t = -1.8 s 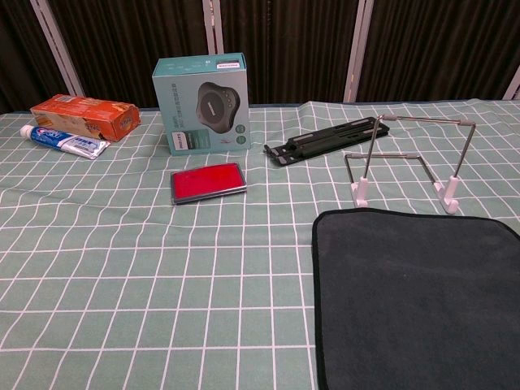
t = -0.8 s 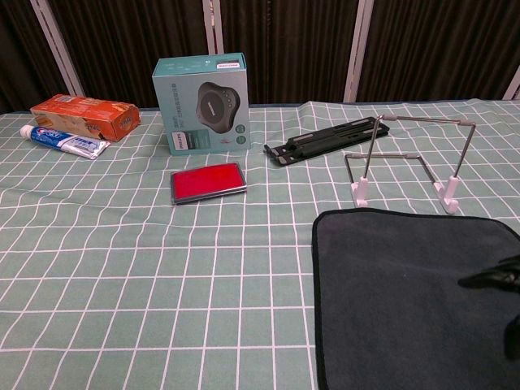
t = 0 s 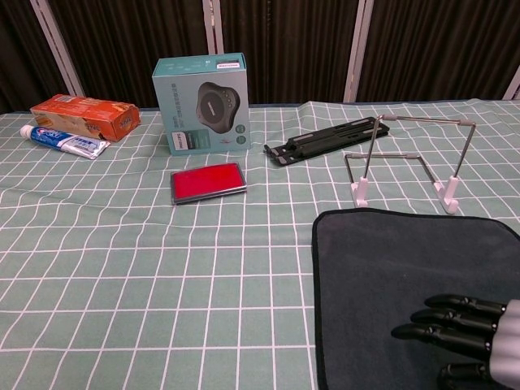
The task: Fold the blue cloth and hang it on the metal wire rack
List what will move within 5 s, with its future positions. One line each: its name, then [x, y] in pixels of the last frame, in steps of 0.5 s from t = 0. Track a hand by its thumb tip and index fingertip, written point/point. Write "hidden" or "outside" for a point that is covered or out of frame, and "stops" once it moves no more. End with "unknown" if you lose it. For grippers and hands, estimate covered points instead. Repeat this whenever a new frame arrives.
blue and grey cloth: [435, 305] [435, 305] [435, 305] [435, 305] [435, 303] [433, 299] [431, 291] [428, 278] [425, 262] [424, 254] [425, 251]
five-fingered robot hand: [497, 388]/[445, 388] [489, 388]/[447, 388] [484, 388]/[451, 388] [483, 388]/[456, 388] [487, 386]/[460, 372] [497, 371]/[476, 360] [490, 337]/[470, 327] [474, 288]/[454, 277] [450, 242]/[421, 227] [439, 227]/[412, 210] [437, 222]/[413, 205]

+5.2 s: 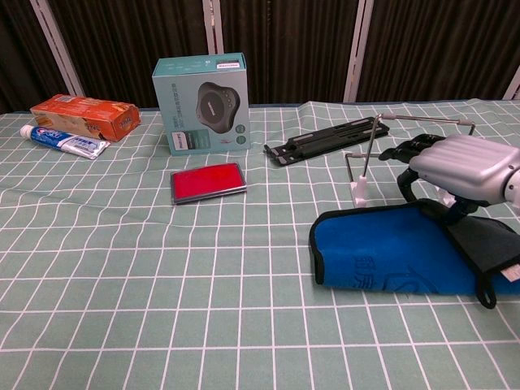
five-fingered robot hand: [439, 221]/[414, 204] [433, 219]/[410, 202] [430, 215]/[410, 200] [436, 219]/[416, 202] [438, 225]/[413, 203] [449, 235]/[401, 188] [493, 261]/[443, 218] [513, 273]/[469, 240] [503, 273]/[472, 248] [506, 260]/[484, 241] [516, 244]/[506, 223]

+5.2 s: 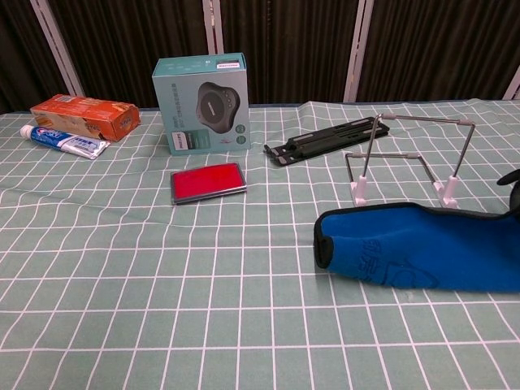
five-fingered robot hand: [518, 237]/[515, 215] [518, 247]/[518, 227] [518, 240]/[517, 217] [502, 238]/[471, 134] [453, 234]/[378, 146] [400, 226]/[316, 170] [380, 245]/[296, 199] [375, 262]/[298, 227] [374, 263]/[309, 236] [374, 260]/[320, 240] [375, 259]/[326, 240]

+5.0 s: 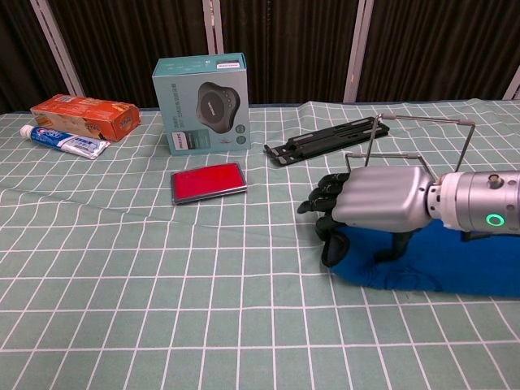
blue and grey cloth: [435, 251] [436, 251] [439, 251] [442, 251] [444, 246] [432, 213] [415, 143] [430, 101] [432, 88] [435, 84] [441, 86]
five-fingered robot hand: [375, 259]/[326, 240] [383, 260]/[332, 240] [389, 259]/[341, 238] [387, 251]/[353, 237] [391, 226]/[369, 217] [412, 156]/[392, 136] [437, 64]/[422, 30] [463, 27]/[449, 0] [466, 16]/[454, 0] [466, 5]/[456, 0] [474, 9]/[461, 0]

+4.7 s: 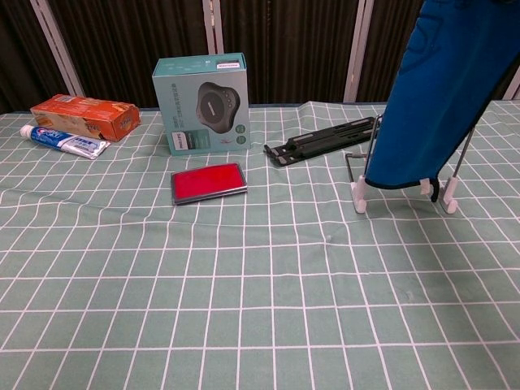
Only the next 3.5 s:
blue and grey cloth: [439, 84] [442, 88] [434, 106] [428, 118] [421, 149] stops
five-fingered robot hand: [470, 0]/[459, 0] [476, 15]/[463, 0] [455, 50]/[445, 16] [434, 68]/[426, 39] [410, 85]/[408, 12] outside outside outside

